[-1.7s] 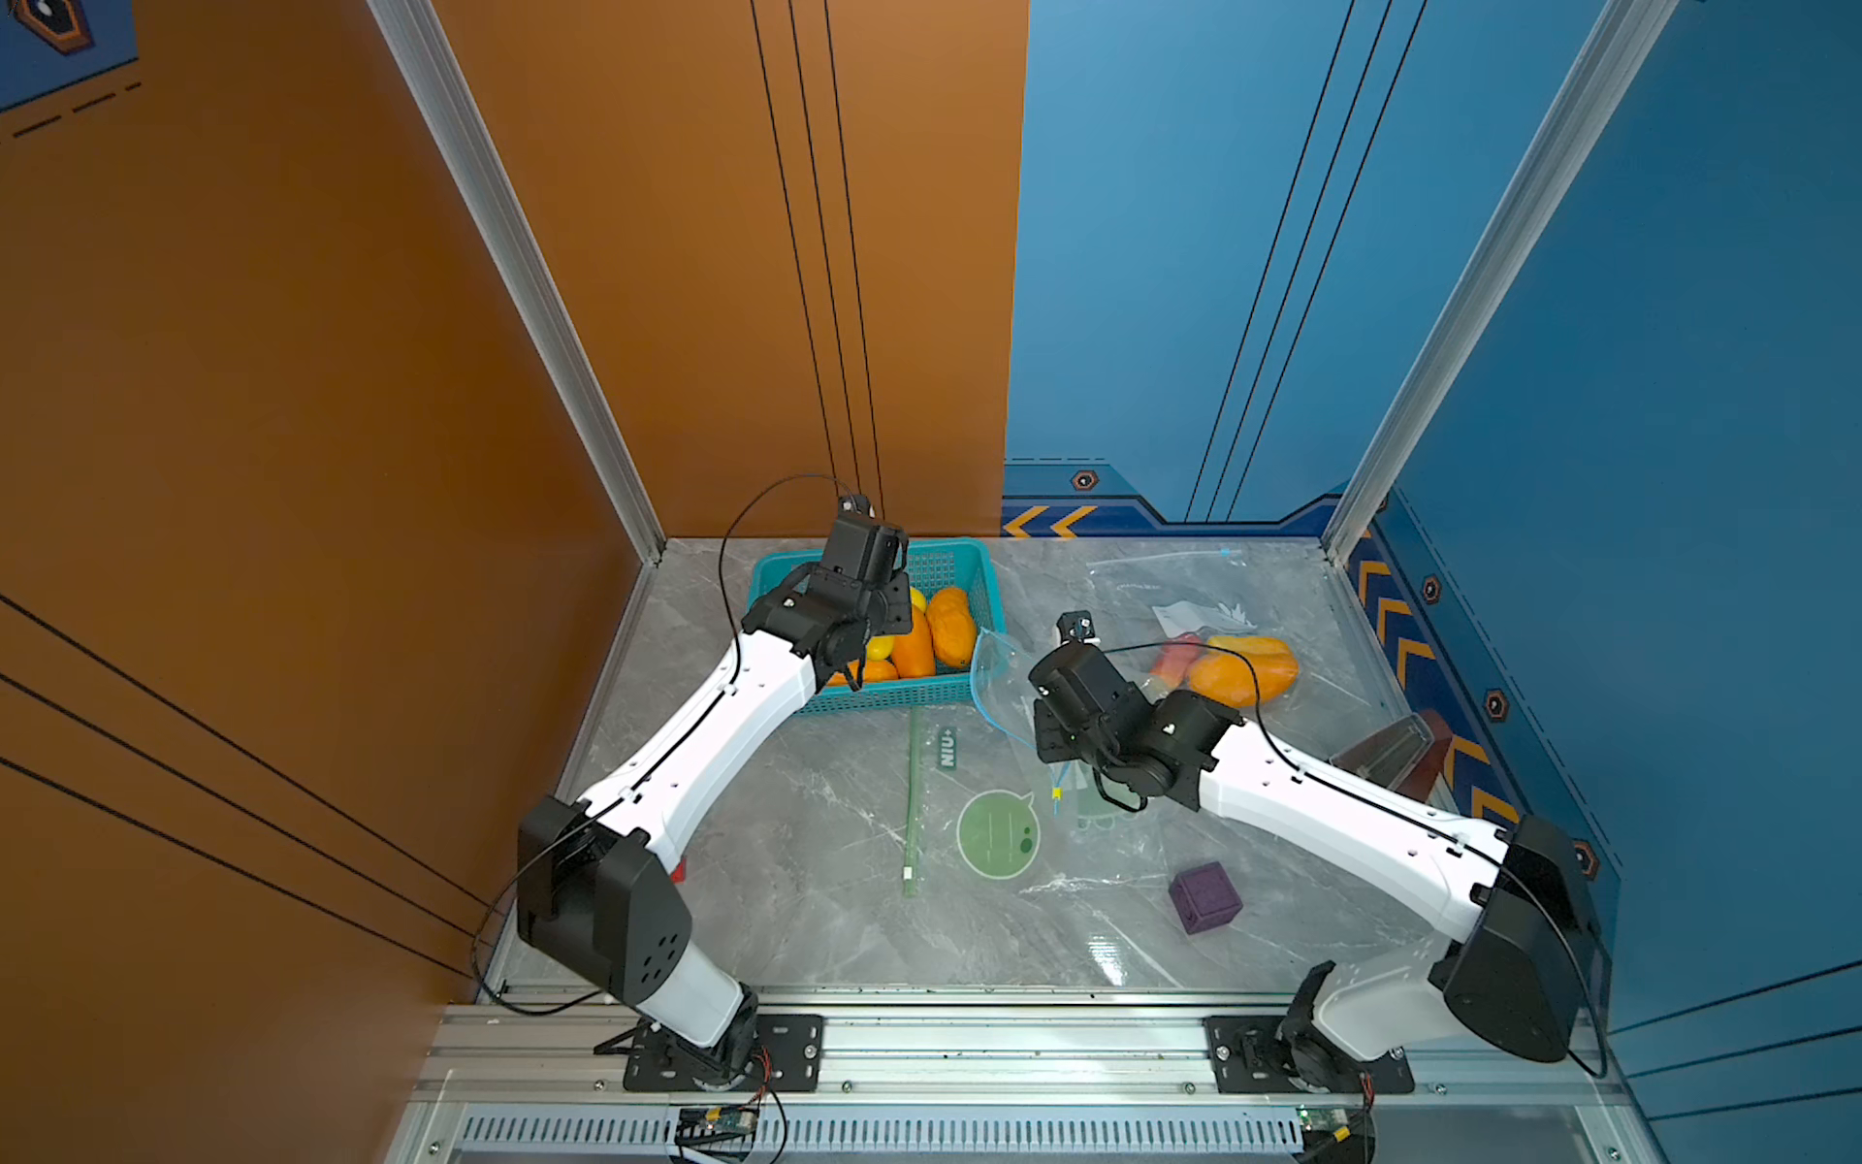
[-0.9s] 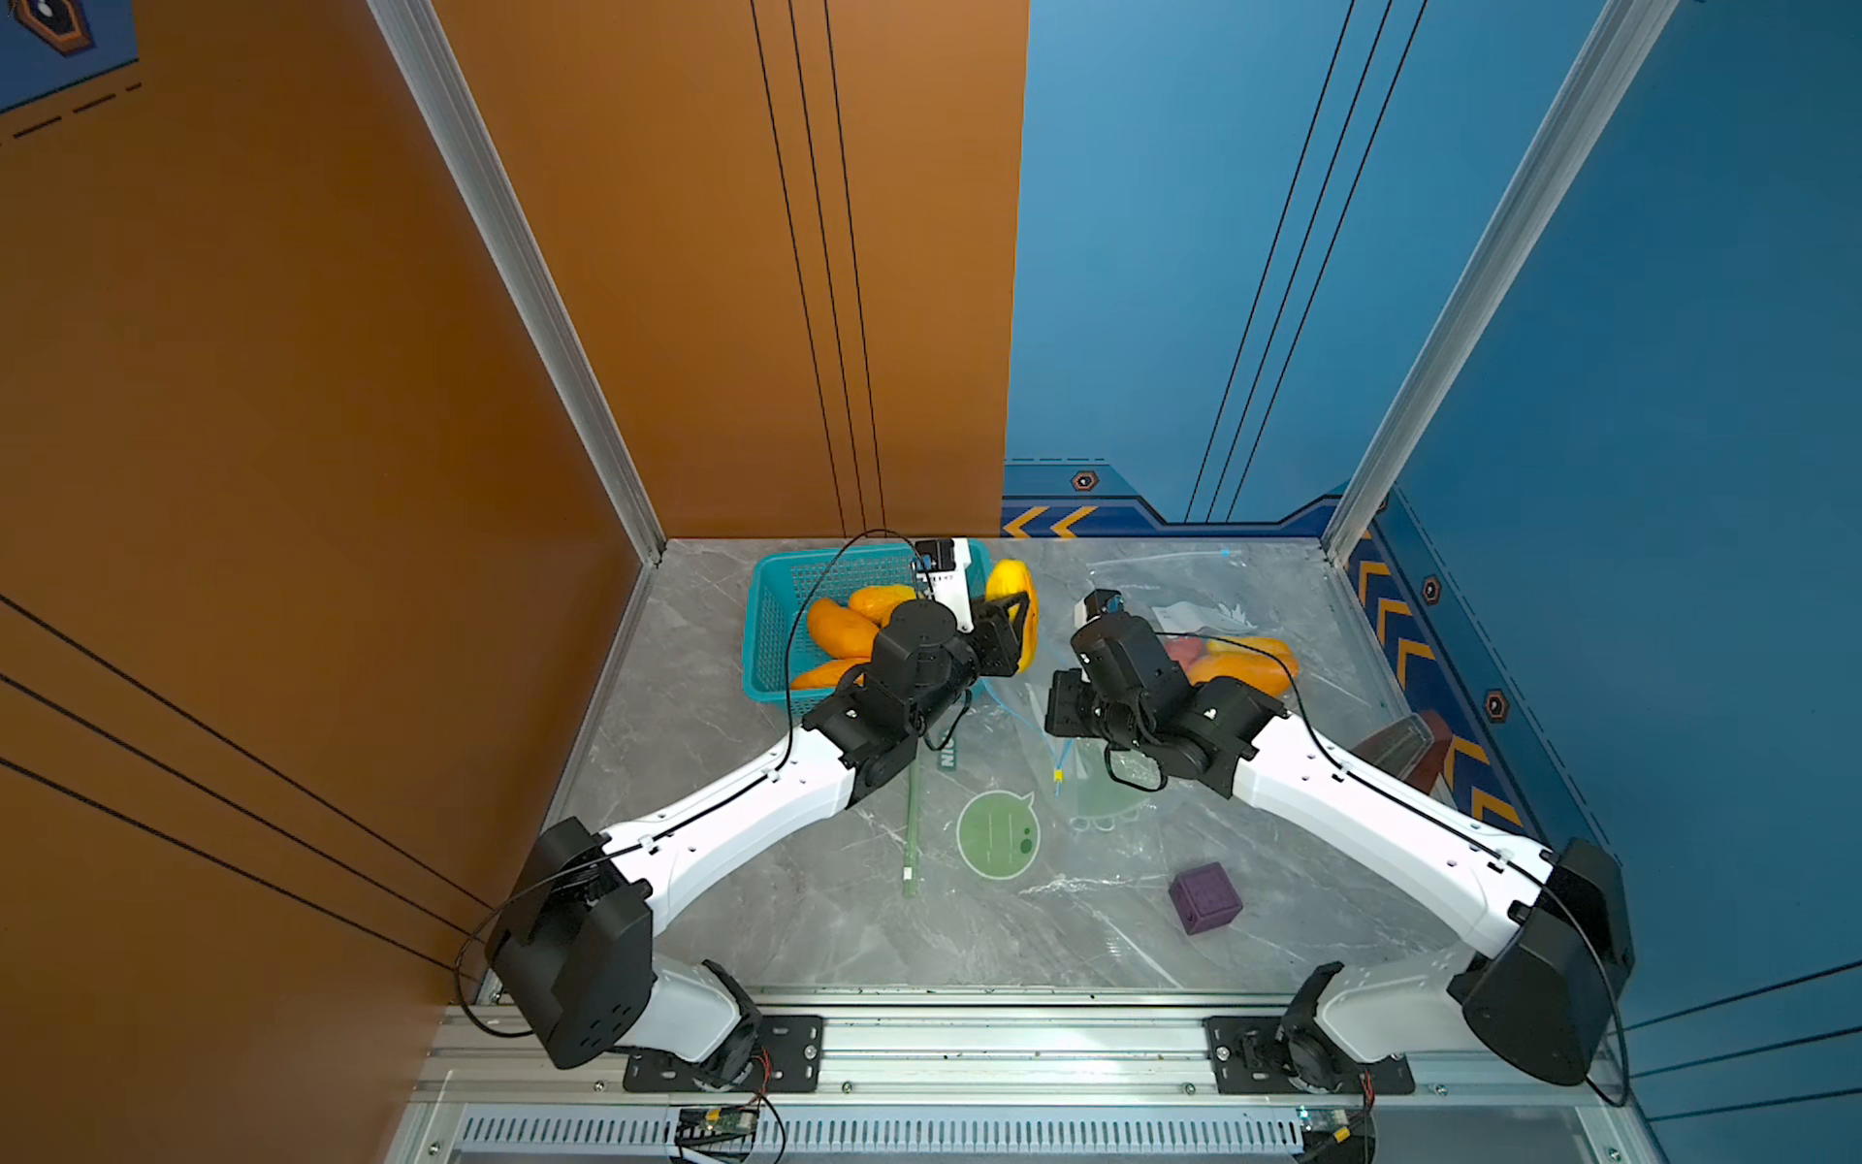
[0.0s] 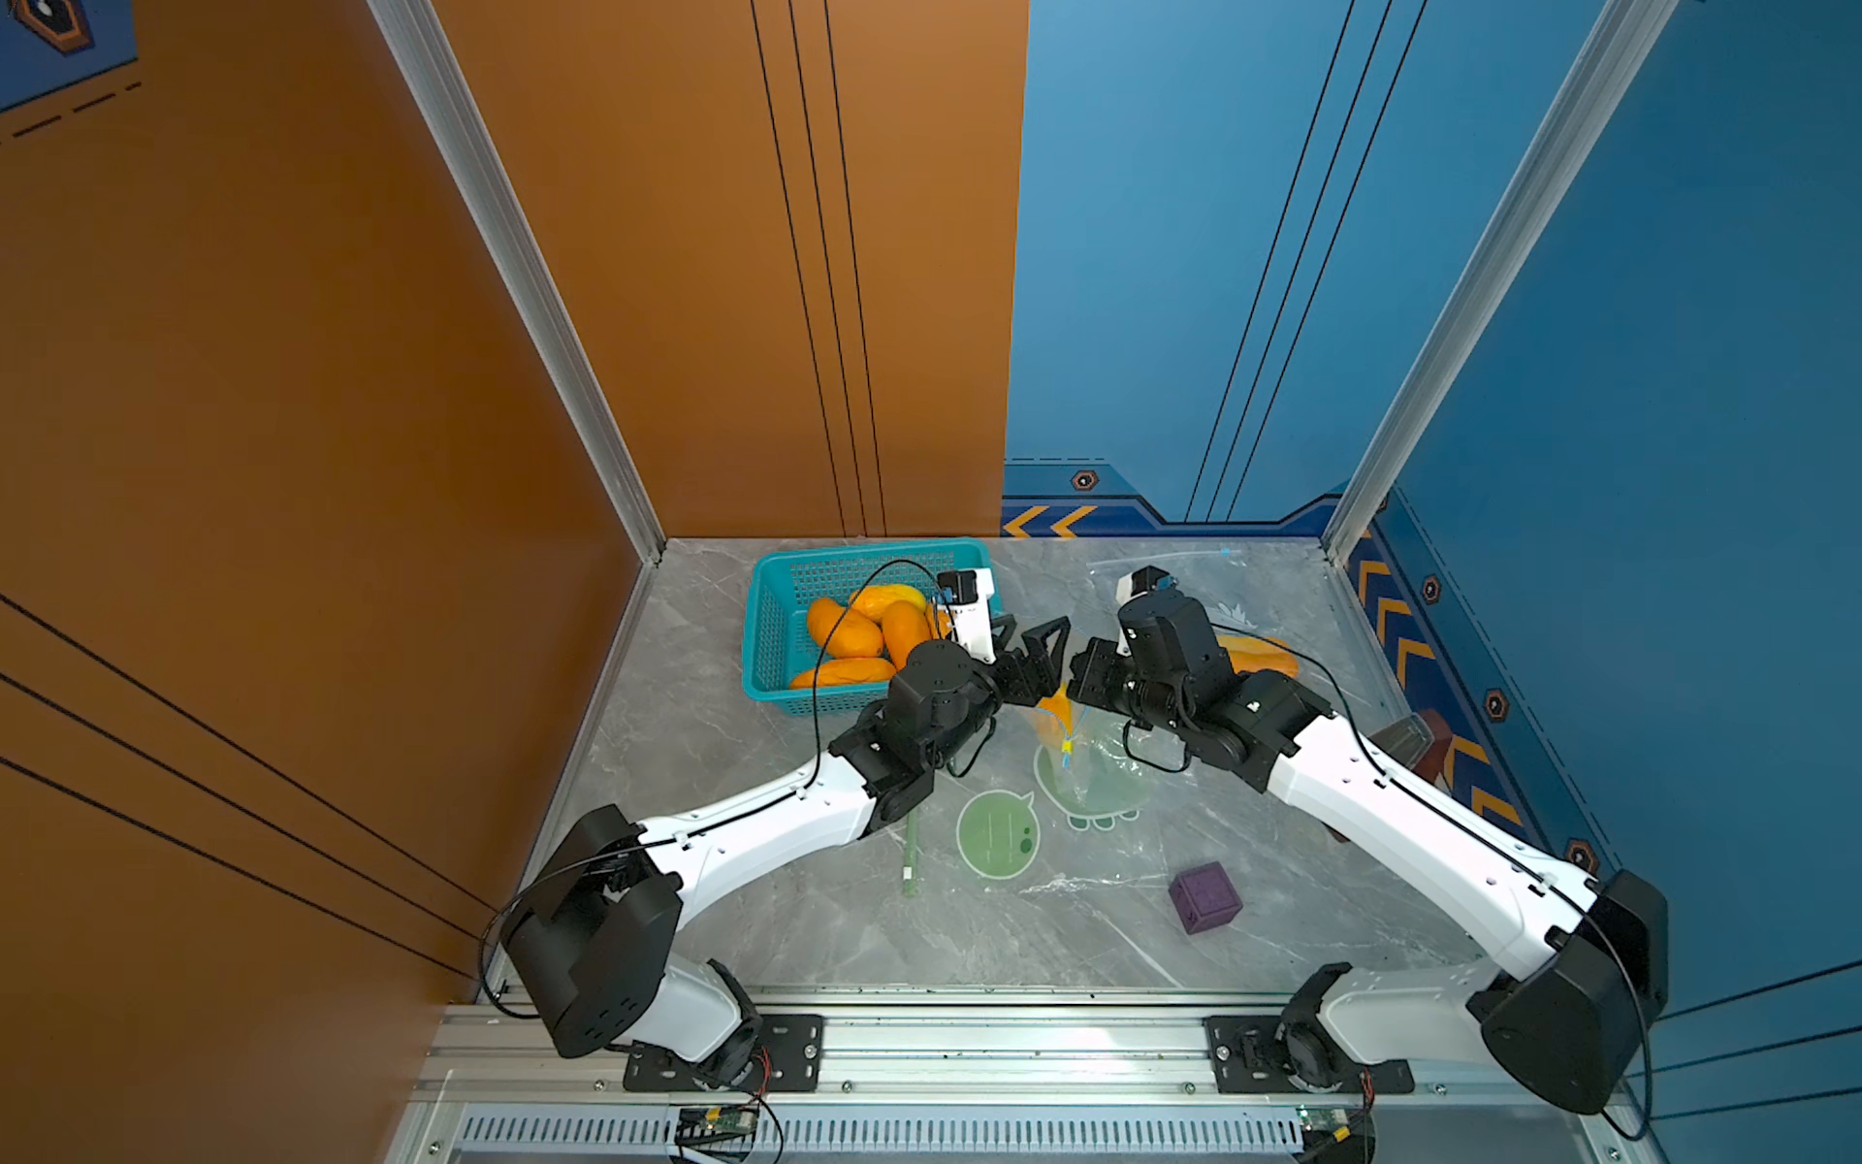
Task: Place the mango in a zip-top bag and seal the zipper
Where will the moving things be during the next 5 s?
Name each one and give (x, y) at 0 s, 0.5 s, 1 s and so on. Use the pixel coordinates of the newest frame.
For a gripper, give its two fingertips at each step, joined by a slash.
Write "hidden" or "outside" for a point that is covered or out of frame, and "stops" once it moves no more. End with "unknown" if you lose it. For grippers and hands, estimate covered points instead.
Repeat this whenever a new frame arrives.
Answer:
small yellow mango: (1059, 716) (1063, 718) (1068, 721) (1073, 724) (1076, 727) (1079, 727) (1082, 727) (1082, 727) (1085, 727) (1085, 727) (1105, 730)
orange mango: (911, 640) (911, 640) (911, 640) (911, 640) (911, 640) (913, 643) (913, 643) (908, 627) (913, 610) (911, 601) (981, 592)
robot's left gripper: (1016, 620)/(1068, 623) (923, 587)/(978, 580) (848, 592)/(902, 574) (861, 605)/(912, 591) (885, 616)/(934, 607) (880, 629)/(927, 624) (884, 629)/(924, 624) (873, 603)/(914, 597) (875, 562)/(923, 556) (874, 581)/(920, 571) (948, 562)/(992, 559)

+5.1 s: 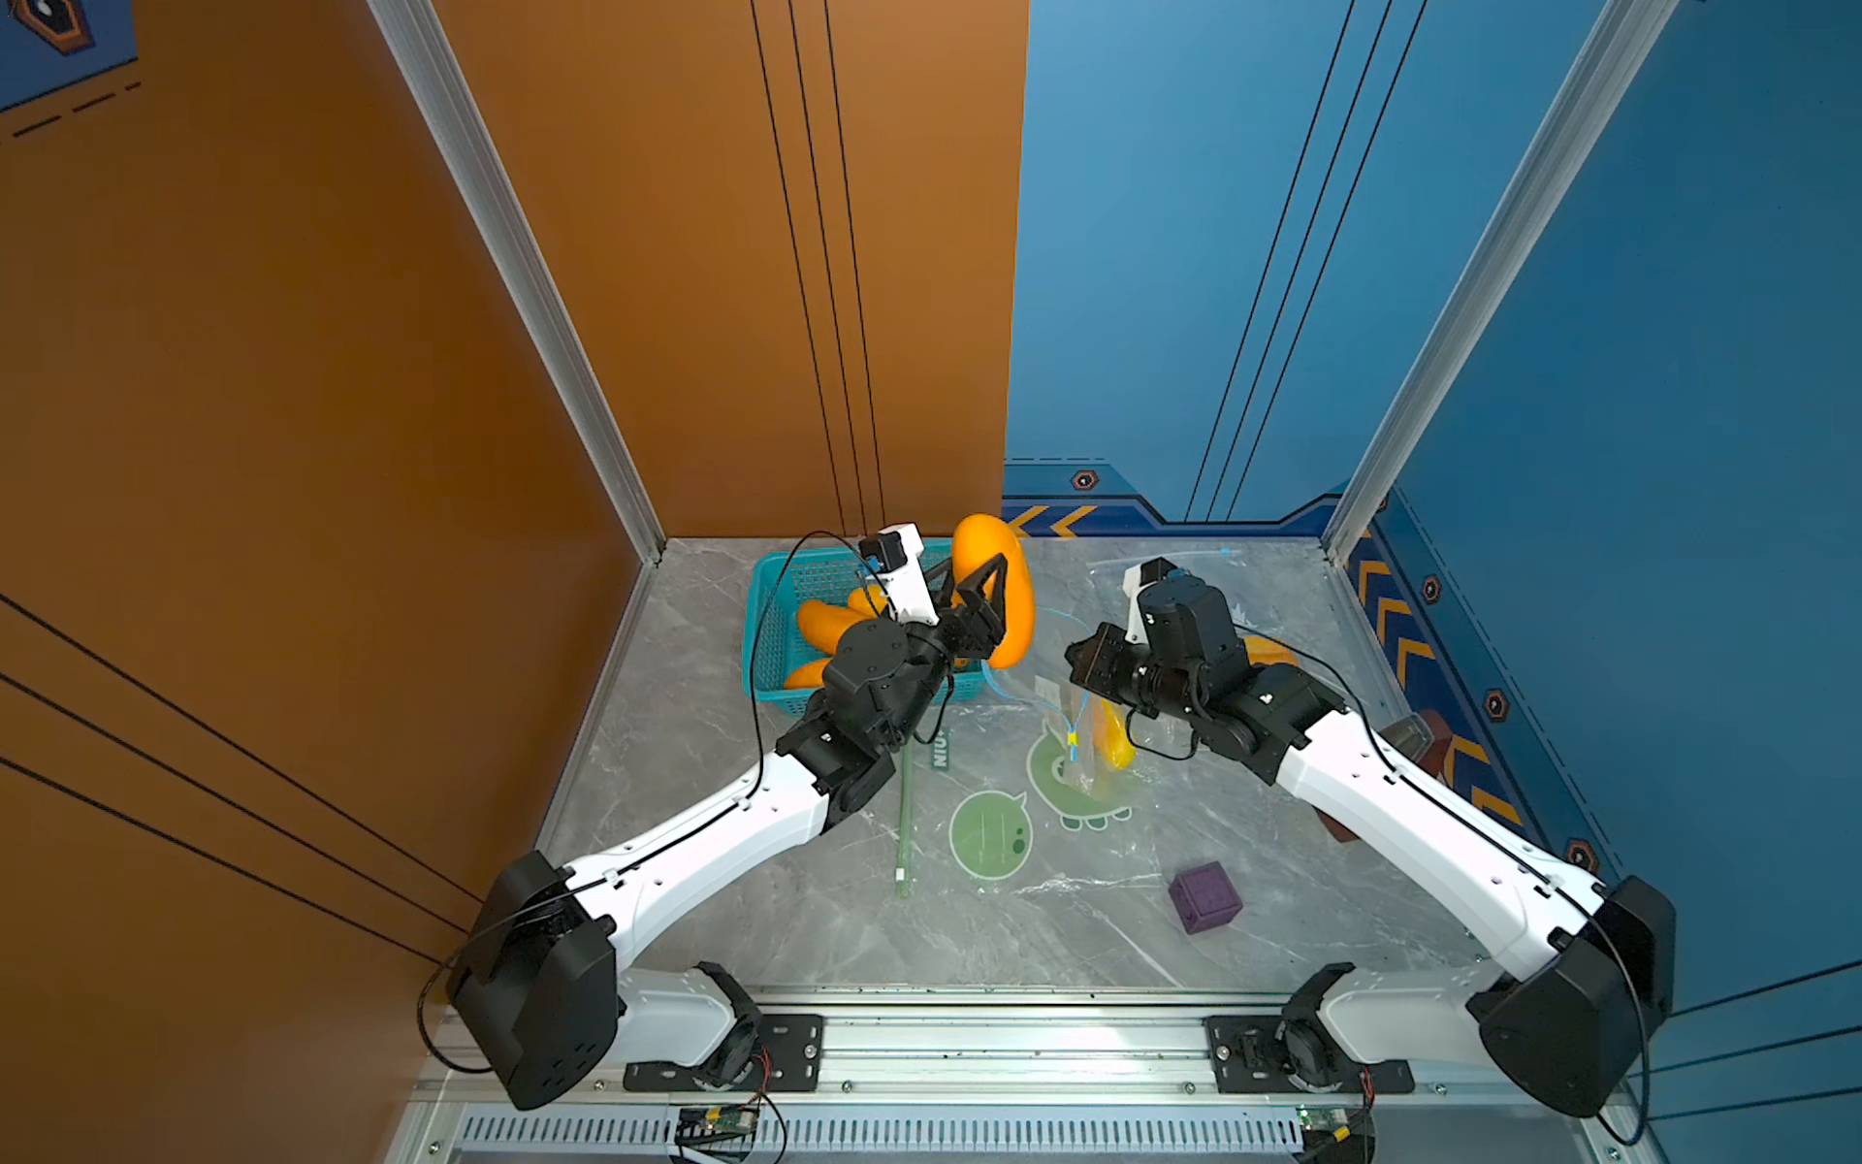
orange mango: (992, 591) (1027, 594) (1036, 611) (1046, 628) (1075, 678) (1108, 727) stops
robot's left gripper: (959, 562)/(1003, 560) (994, 567)/(1040, 565) (1008, 582)/(1055, 577) (1013, 612)/(1057, 609) (998, 609)/(1059, 606) (906, 613)/(972, 600) (864, 594)/(926, 579) (898, 609)/(954, 596) (911, 624)/(962, 601) (927, 635)/(973, 610) (935, 634)/(969, 614)

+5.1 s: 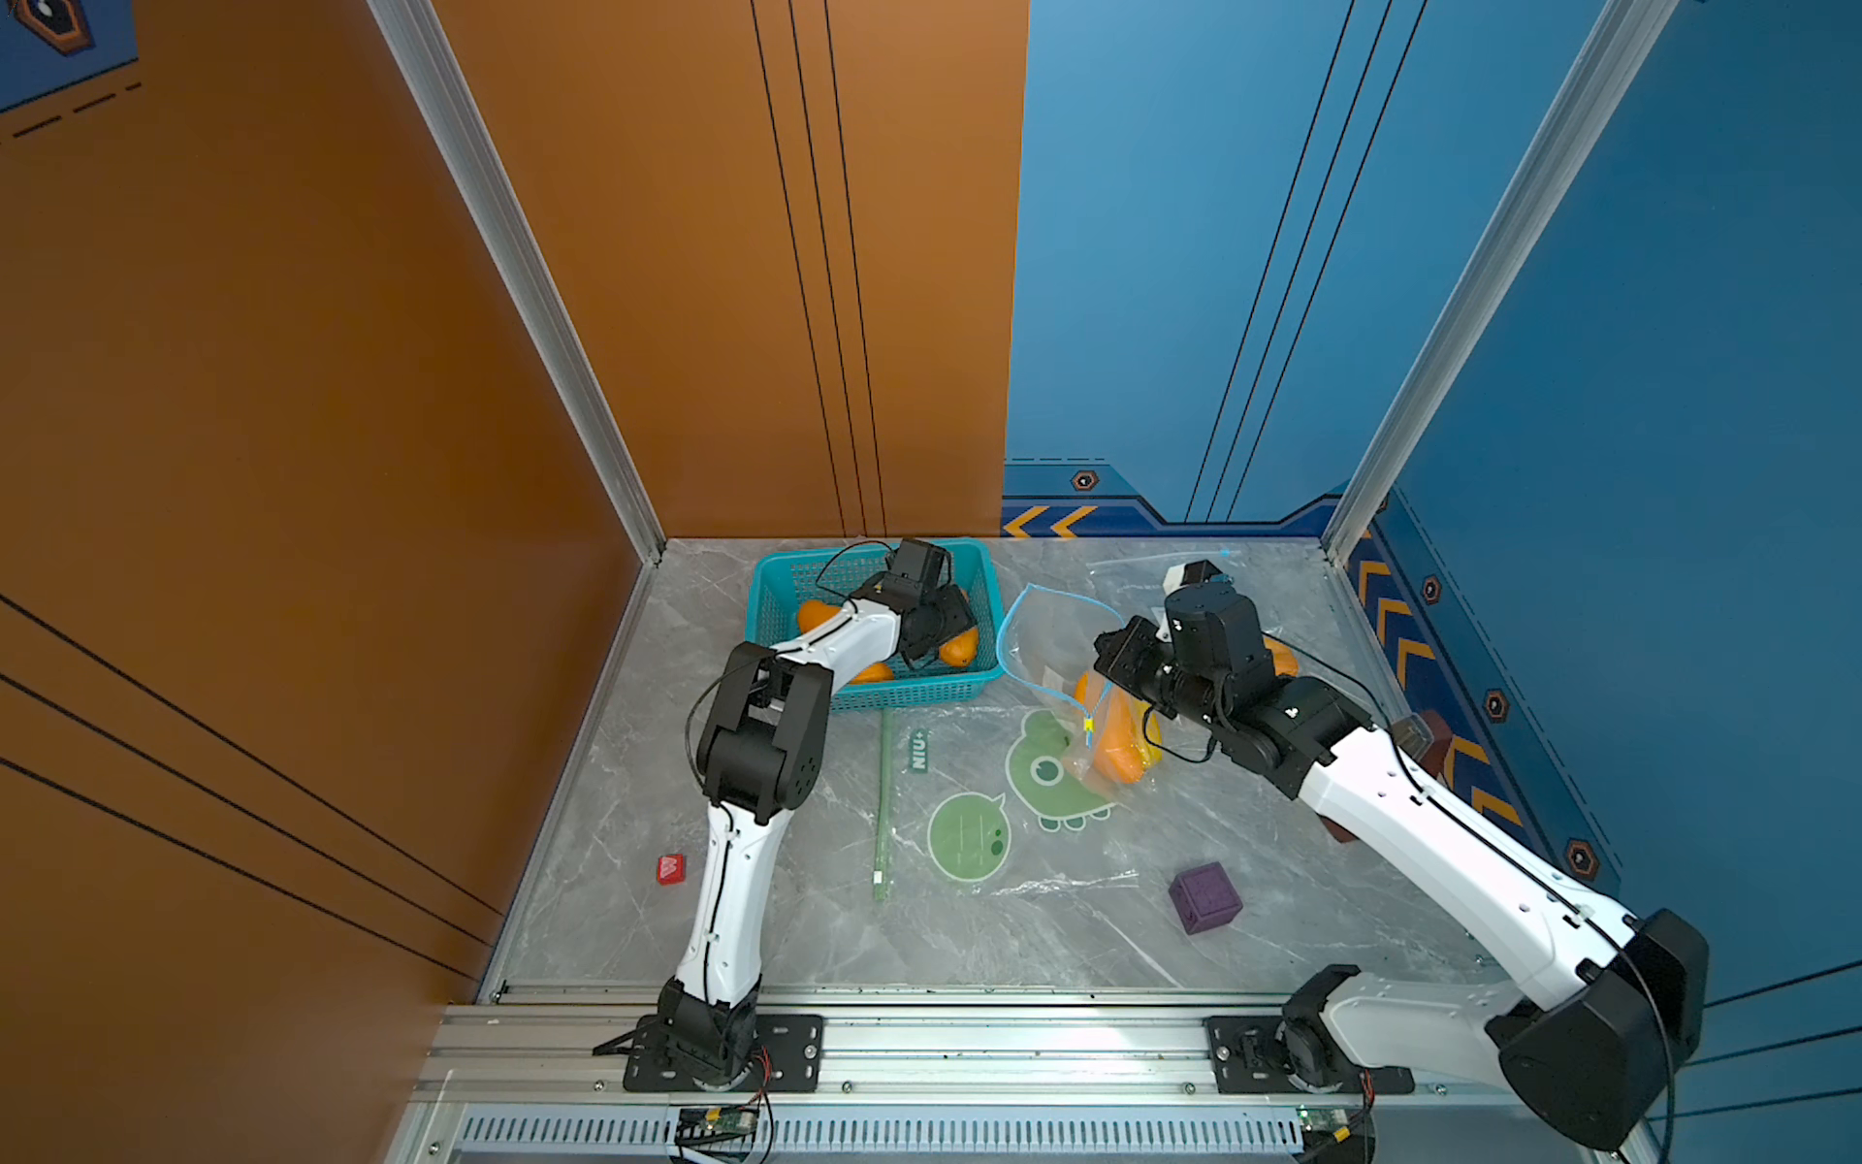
large orange mango: (957, 626) (946, 567) (954, 562) (972, 576) (1011, 578) (1043, 595) (1066, 608) (1072, 641) (1081, 687) (1084, 694) (1095, 693)
robot's left gripper: (935, 634)/(969, 613) (924, 577)/(962, 556) (924, 573)/(968, 556) (949, 586)/(993, 575) (992, 581)/(1036, 580) (1031, 599)/(1075, 600) (1045, 605)/(1088, 607) (1047, 619)/(1091, 623) (1045, 622)/(1098, 627) (1004, 604)/(1060, 608) (1034, 666)/(1086, 686)
robot's right gripper: (1099, 641)/(1100, 642) (1099, 641)/(1100, 641) (1100, 641)/(1100, 641) (1100, 640)/(1100, 641) (1100, 645)/(1100, 645) (1100, 643)/(1101, 644) (1108, 638)/(1109, 639) (1113, 634)/(1114, 635) (1117, 631)/(1118, 631) (1120, 626)/(1121, 627) (1144, 611)/(1145, 612)

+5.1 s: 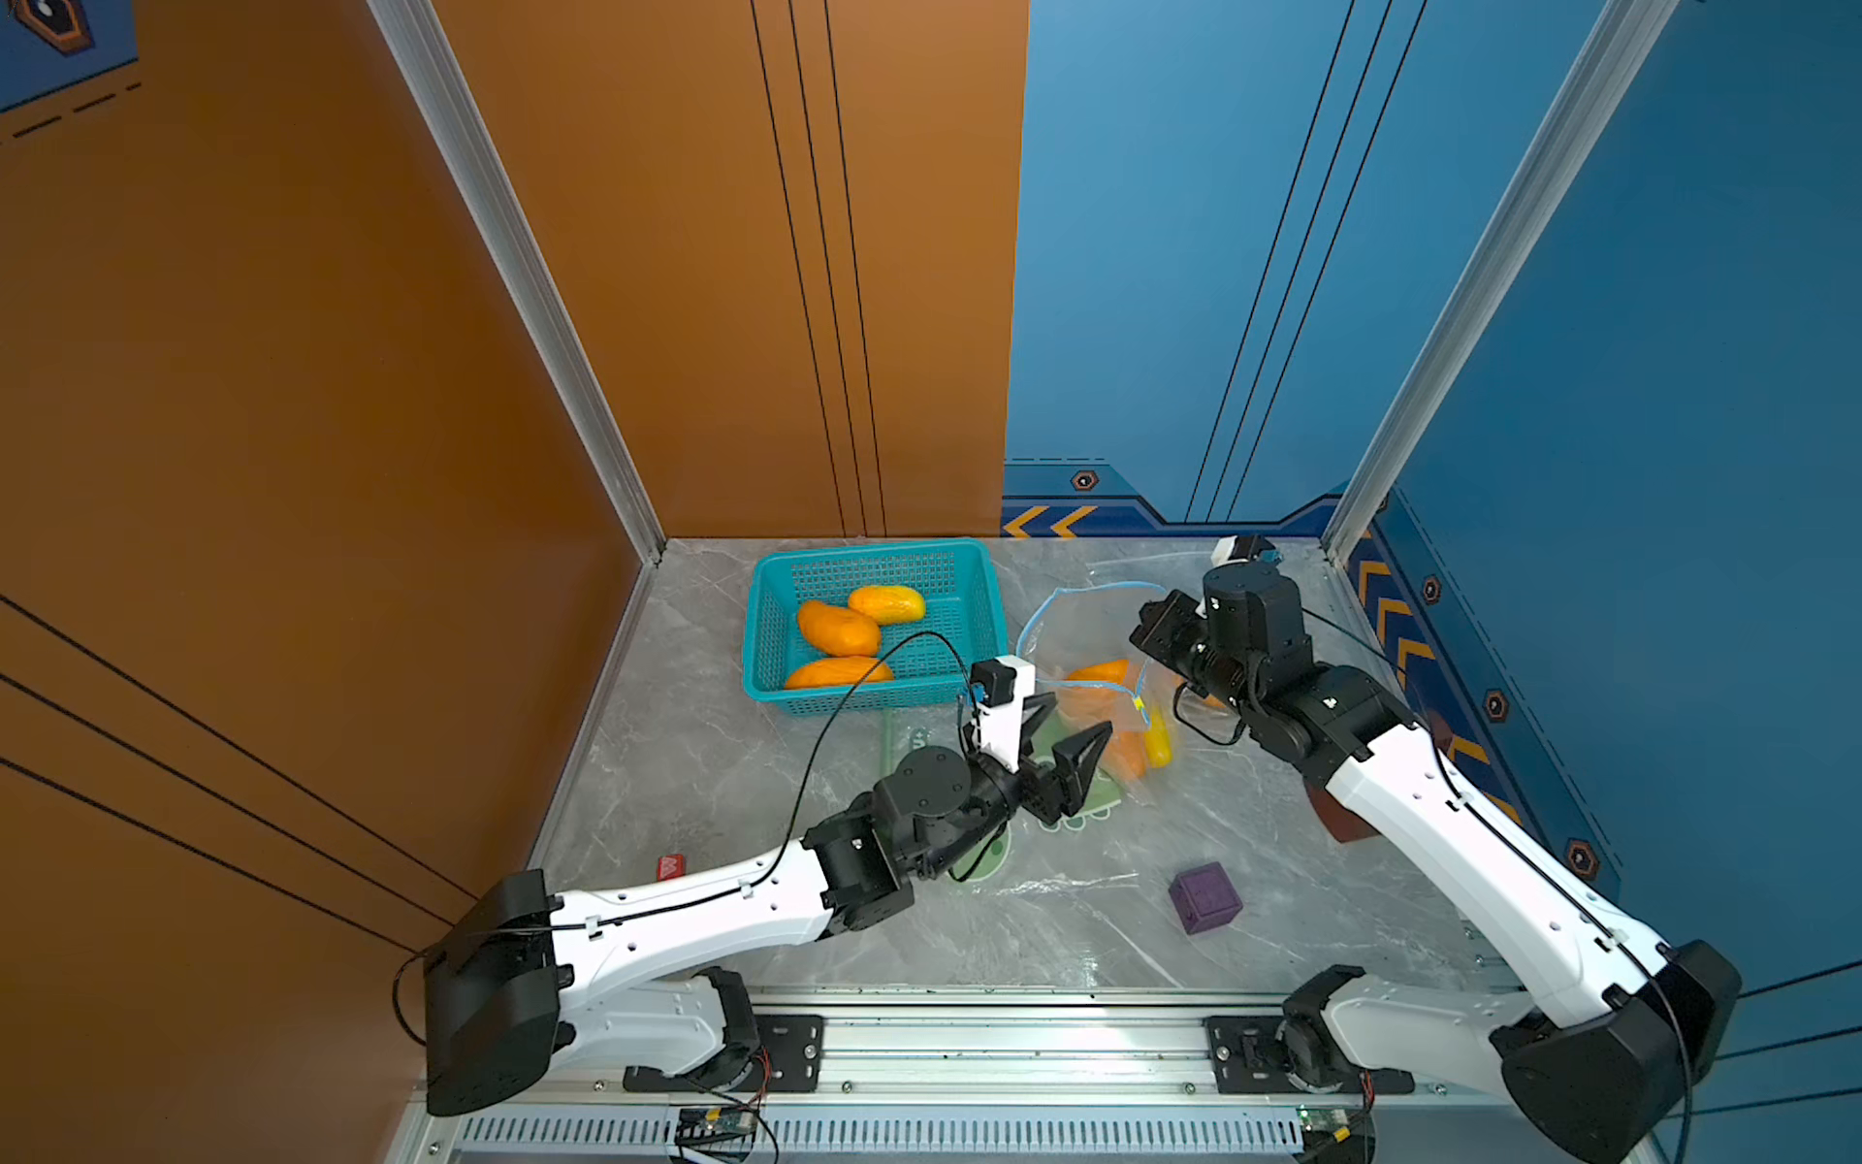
small yellow mango: (1155, 736) (1155, 736) (1154, 736) (1152, 727) (1123, 739) (996, 821) (985, 828) stops
orange mango: (1106, 742) (1106, 742) (1104, 742) (1107, 728) (1118, 714) (1016, 783) (1000, 787) stops
large orange mango: (1097, 693) (1097, 694) (1097, 697) (1113, 694) (1134, 690) (1047, 788) (1027, 807) (1018, 817) stops
clear zip-top bag with blue zipper: (1103, 684) (1103, 684) (1103, 684) (1108, 664) (1124, 647) (1070, 737) (1047, 760) (1031, 773) stops
robot's left gripper: (1056, 699)/(1109, 727) (1096, 732)/(1171, 784) (1098, 694)/(1170, 725) (1117, 677)/(1123, 680) (1131, 616)/(1137, 620) (1077, 653)/(1078, 654) (1033, 677)/(1034, 679) (1014, 691)/(1014, 693) (1012, 699)/(1013, 700) (1011, 700)/(1012, 701) (977, 687)/(983, 696)
robot's right gripper: (1145, 609)/(1146, 610) (1147, 607)/(1148, 608) (1146, 609)/(1147, 610) (1149, 605)/(1150, 606) (1191, 549)/(1207, 556) (1209, 587)/(1261, 590) (1083, 663)/(1104, 627) (1009, 691)/(1012, 657) (988, 705)/(988, 682) stops

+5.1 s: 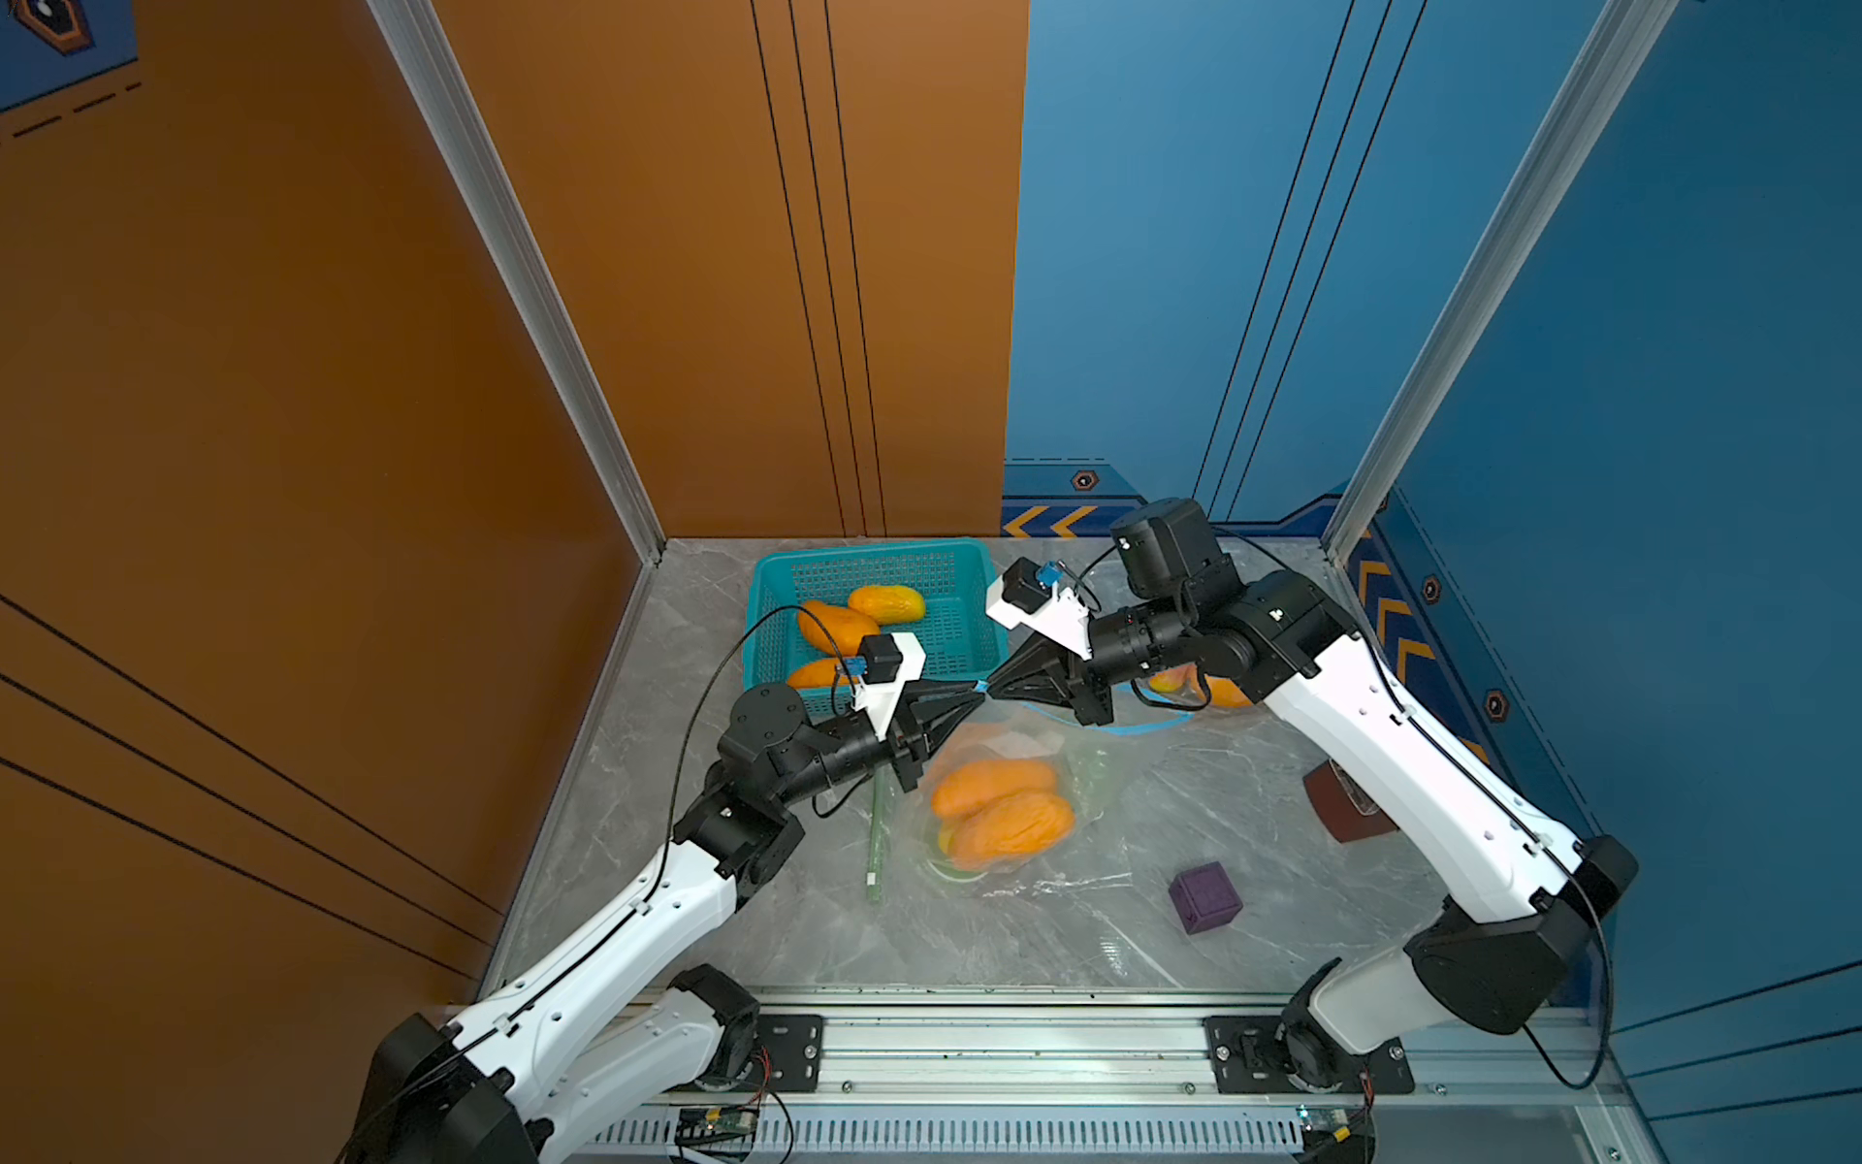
small yellow mango: (978, 832) (976, 832) (975, 832) (975, 832) (975, 830) (972, 822) (976, 813) (980, 803) stops
orange mango: (992, 789) (992, 789) (992, 789) (989, 789) (989, 784) (989, 778) (989, 768) (989, 757) stops
large orange mango: (1010, 826) (1010, 826) (1010, 826) (1007, 824) (1007, 821) (998, 816) (998, 801) (998, 787) stops
clear zip-top bag with blue zipper: (1027, 777) (1027, 776) (1027, 775) (1027, 771) (1025, 769) (1020, 758) (1012, 747) (1003, 736) stops
robot's left gripper: (977, 687)/(982, 696) (983, 688)/(988, 696) (985, 689)/(986, 690) (982, 682)/(982, 683) (974, 675)/(974, 676) (949, 663)/(950, 664) (925, 648)/(925, 648) (914, 643)/(915, 644) (910, 642)/(911, 643) (919, 643)/(920, 644) (927, 649)/(928, 650)
robot's right gripper: (991, 692)/(991, 686) (989, 687)/(990, 681) (988, 695)/(990, 671) (990, 686)/(990, 677) (995, 677)/(996, 671) (1036, 679)/(1037, 674) (1096, 675)/(1098, 670) (1132, 667)/(1134, 663) (1141, 667)/(1144, 663) (1109, 680)/(1140, 636) (1074, 666)/(1102, 616)

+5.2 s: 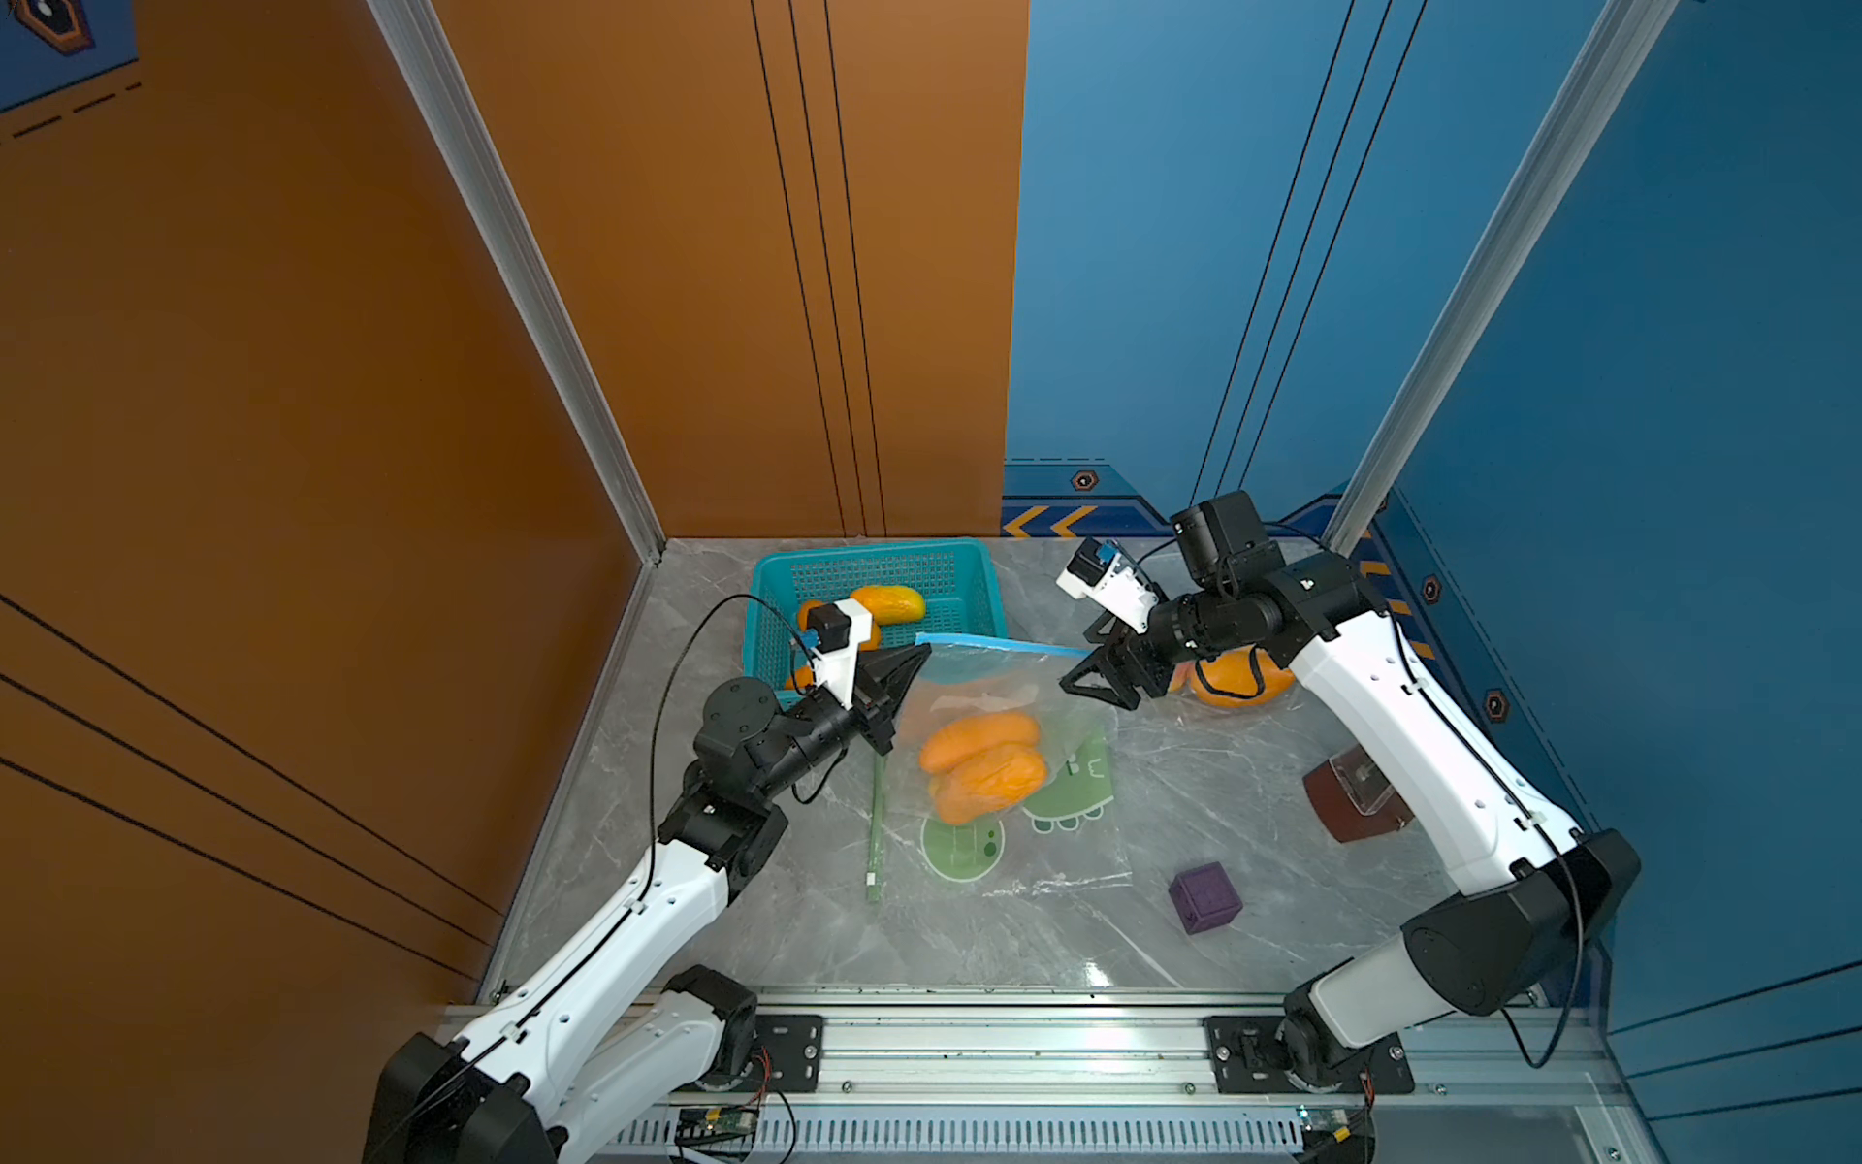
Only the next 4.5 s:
small yellow mango: (972, 794) (994, 789) (1062, 769) (1157, 725) (1147, 682) (1172, 694) (1289, 790) (1284, 833) (1248, 793) (1255, 797)
orange mango: (978, 745) (999, 736) (1059, 714) (1142, 671) (1146, 632) (1186, 642) (1295, 730) (1288, 773) (1260, 736) hidden
large orange mango: (989, 780) (1009, 773) (1063, 750) (1135, 698) (1130, 647) (1162, 652) (1278, 741) (1276, 782) (1248, 745) hidden
clear zip-top bag with blue zipper: (998, 730) (1005, 725) (1052, 693) (1130, 628) (1140, 580) (1185, 584) (1299, 673) (1296, 719) (1278, 691) (1294, 709)
robot's left gripper: (928, 647)/(929, 648) (930, 644)/(931, 645) (947, 631)/(968, 651) (928, 599)/(989, 638) (904, 600)/(969, 630) (910, 606)/(974, 630) (916, 611)/(978, 632) (917, 611)/(977, 632) (1007, 658)/(1066, 694) (1054, 682)/(1111, 728)
robot's right gripper: (1064, 685)/(1087, 639) (1066, 674)/(1067, 673) (1134, 629)/(1135, 628) (1218, 573)/(1221, 572) (1181, 538)/(1183, 537) (1246, 552)/(1248, 552) (1413, 668)/(1416, 669) (1322, 665)/(1325, 667) (1336, 655)/(1338, 657) (1353, 663)/(1354, 666)

